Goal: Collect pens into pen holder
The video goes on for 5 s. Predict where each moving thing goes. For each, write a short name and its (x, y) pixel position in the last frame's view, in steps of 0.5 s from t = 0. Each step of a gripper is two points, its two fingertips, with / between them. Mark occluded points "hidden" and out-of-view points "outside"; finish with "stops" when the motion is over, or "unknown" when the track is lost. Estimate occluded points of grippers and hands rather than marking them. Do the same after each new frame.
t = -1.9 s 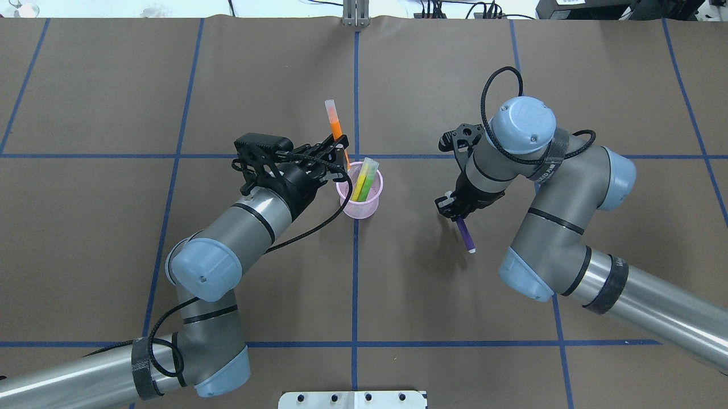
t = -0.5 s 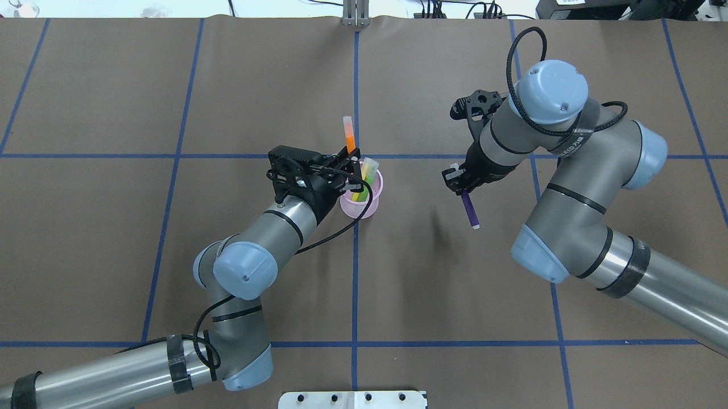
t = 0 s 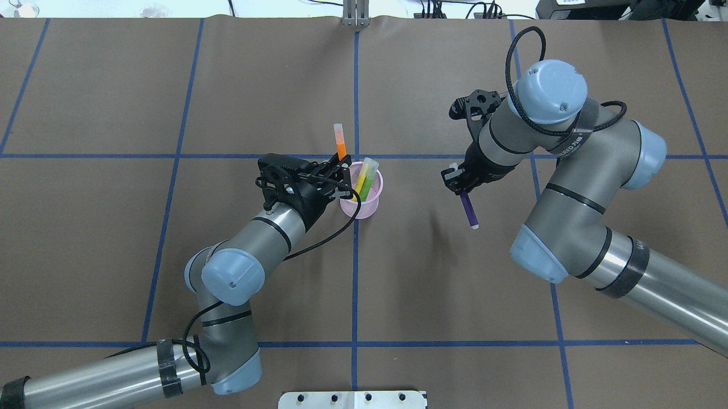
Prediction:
orange highlighter pen: (342, 156) (344, 162) (350, 181) (350, 181) (350, 181) (350, 181) (350, 181) (350, 181) (350, 182) stops
purple highlighter pen: (465, 198) (465, 196) (463, 186) (450, 144) (429, 98) (393, 109) (367, 137) (361, 150) (359, 163) (356, 179) (355, 186)
robot's left gripper: (344, 156)/(351, 157) (342, 158)/(355, 160) (341, 154)/(373, 160) (317, 130)/(354, 136) (218, 93)/(256, 93) (140, 80)/(180, 78) (128, 83)/(169, 81) (125, 86)/(166, 85) (124, 90)/(164, 90) stops
robot's right gripper: (455, 192)/(463, 190) (455, 192)/(463, 190) (455, 184)/(462, 182) (440, 138)/(448, 137) (421, 92)/(429, 90) (379, 106)/(388, 103) (354, 138)/(362, 135) (352, 148)/(360, 145) (352, 157)/(360, 154) (350, 160)/(358, 157) (335, 169)/(374, 154)

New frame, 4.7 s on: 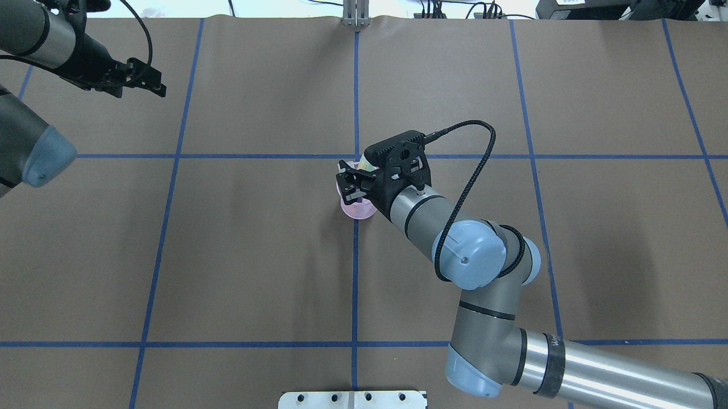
robot's left gripper: (125, 93)/(165, 93) (117, 84)/(157, 85) (62, 63)/(105, 74) (6, 66)/(53, 80) outside outside outside outside outside stops
robot's right gripper: (343, 163)/(365, 155) (336, 170)/(380, 154) (402, 157)/(448, 143) (488, 152)/(540, 145) (557, 146)/(610, 139) (692, 129)/outside outside outside outside outside outside

